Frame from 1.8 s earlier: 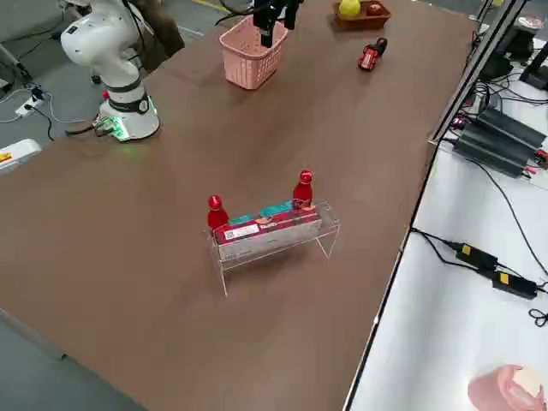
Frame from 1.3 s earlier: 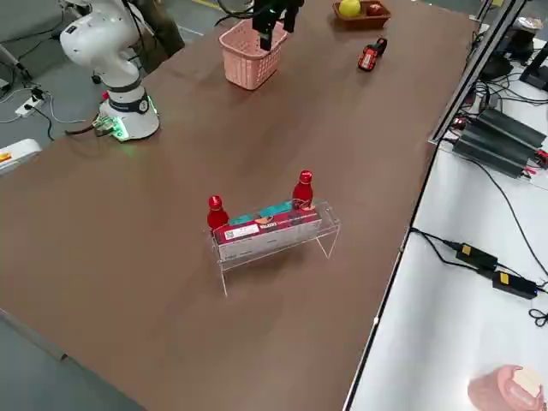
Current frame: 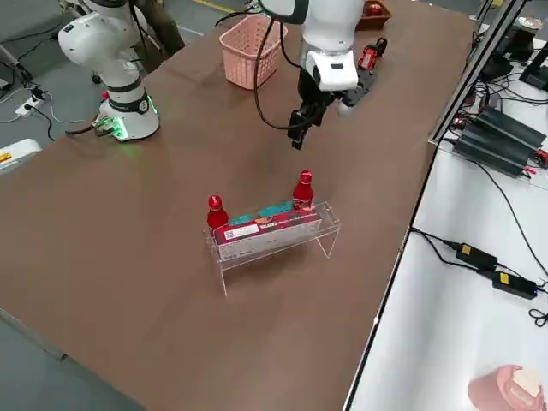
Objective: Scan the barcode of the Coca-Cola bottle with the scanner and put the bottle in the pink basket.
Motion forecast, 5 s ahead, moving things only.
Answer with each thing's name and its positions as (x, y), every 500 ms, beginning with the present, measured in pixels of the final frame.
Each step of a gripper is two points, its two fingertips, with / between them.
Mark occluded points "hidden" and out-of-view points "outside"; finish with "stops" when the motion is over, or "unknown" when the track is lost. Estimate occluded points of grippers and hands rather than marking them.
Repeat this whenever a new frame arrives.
red Coca-Cola bottle: (303, 197) (303, 197) (303, 197) (303, 197) (303, 197) (303, 197) (303, 197) (303, 197) (307, 185) (310, 173) (318, 145)
robot's left gripper: outside (410, 2)/outside (399, 24)/(382, 18) (390, 38)/(373, 32) (387, 43)/(371, 38) (385, 47)/(369, 41) (383, 49)/(367, 43) (383, 50)/(367, 45) (383, 50)/(367, 45) (383, 51)/(368, 46) (379, 52)/(371, 49)
robot's right gripper: (298, 145)/(316, 124) (306, 173)/(323, 152) (299, 189)/(316, 170) (293, 192)/(308, 175) (296, 189)/(309, 172) (298, 186)/(309, 173) (297, 187)/(306, 176) (299, 185)/(305, 178) (299, 185)/(306, 178) (307, 169)/(313, 161) (307, 126)/(312, 118)

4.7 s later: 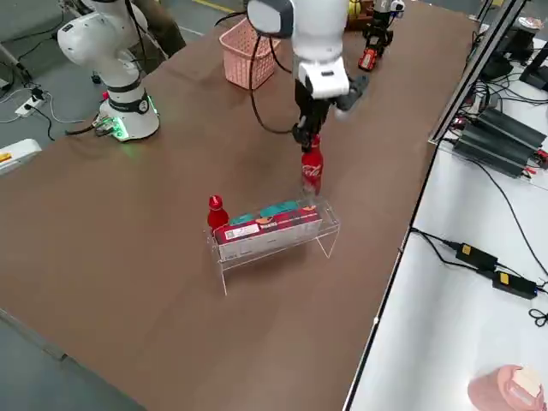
red Coca-Cola bottle: (312, 168) (322, 129) (331, 91) (337, 76) (348, 49) (355, 47) (361, 45) (366, 43) (370, 43) (374, 42) (374, 45)
red and black barcode scanner: (371, 55) (369, 53) (366, 51) (380, 34) (392, 25) stops
robot's left gripper: (381, 52)/(368, 47) (378, 52)/(372, 50) (377, 49)/(372, 46) (387, 38)/(380, 35) (397, 30)/(390, 28) stops
robot's right gripper: (307, 149)/(313, 141) (311, 110)/(316, 102) (327, 80)/(331, 71) (332, 69)/(336, 61) (343, 43)/(347, 34) (342, 47)/(346, 39) (353, 43)/(358, 34) (358, 40)/(362, 32) (363, 38)/(368, 30) (366, 39)/(371, 30) (365, 43)/(370, 35)

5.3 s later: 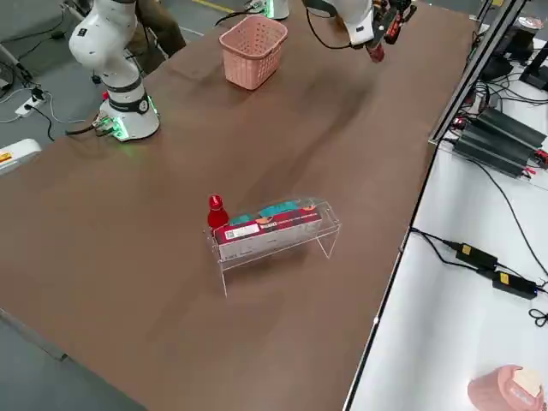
red Coca-Cola bottle: (374, 47) (367, 34) (353, 22) (315, 17) (278, 12) (257, 15) (260, 29) (263, 43) (265, 52) stops
red and black barcode scanner: (392, 24) (389, 26) (386, 29) (384, 37) (381, 46) (379, 51) (377, 53) stops
robot's left gripper: (395, 31)/(387, 29) (395, 31)/(387, 29) (391, 35)/(384, 33) (387, 39)/(380, 37) (386, 44)/(379, 42) (384, 49)/(377, 47) (381, 53)/(374, 50) (381, 53)/(374, 51) (383, 53)/(373, 49) (387, 52)/(370, 46) (397, 44)/(381, 37)
robot's right gripper: (366, 44)/(371, 36) (367, 46)/(373, 38) (347, 15)/(351, 5) (294, 14)/(296, 7) (265, 0)/outside outside (263, 21)/(264, 16) (265, 34)/(266, 30) (265, 37)/(266, 33) (266, 38)/(267, 32) (270, 19)/(274, 8)

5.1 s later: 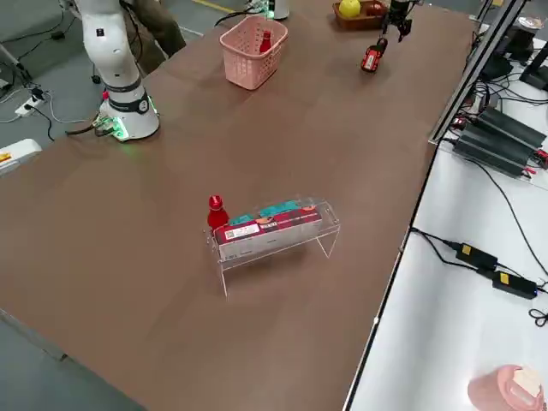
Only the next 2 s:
robot's left gripper: (399, 41)/(385, 33) (417, 12)/(410, 3) outside outside outside
robot's right gripper: (272, 12)/(276, 1) (304, 14)/(315, 0) (296, 40)/(314, 24) (275, 64)/(296, 47) (274, 64)/(294, 48)

